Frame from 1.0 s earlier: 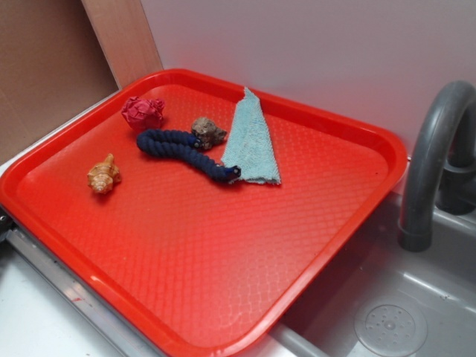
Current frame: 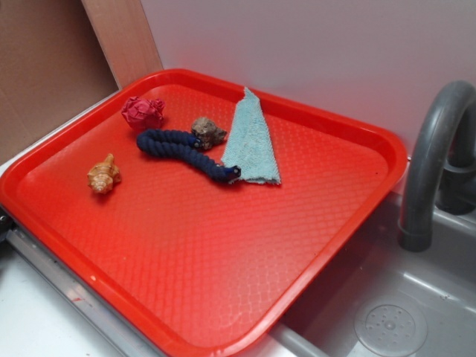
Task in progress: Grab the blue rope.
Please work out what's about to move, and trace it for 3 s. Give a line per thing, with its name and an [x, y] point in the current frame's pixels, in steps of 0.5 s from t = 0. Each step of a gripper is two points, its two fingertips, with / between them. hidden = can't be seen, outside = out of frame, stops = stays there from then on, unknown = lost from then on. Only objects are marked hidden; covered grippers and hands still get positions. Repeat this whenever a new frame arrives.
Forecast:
blue rope: [180, 151] [180, 151] [180, 151] [179, 152] [177, 153] [174, 155] [171, 156]
robot's right gripper: outside outside/[32, 7] [64, 73]/[107, 43] [119, 110]/[151, 81] [130, 134]/[160, 107] [133, 138]/[155, 119] [136, 114]/[153, 99]

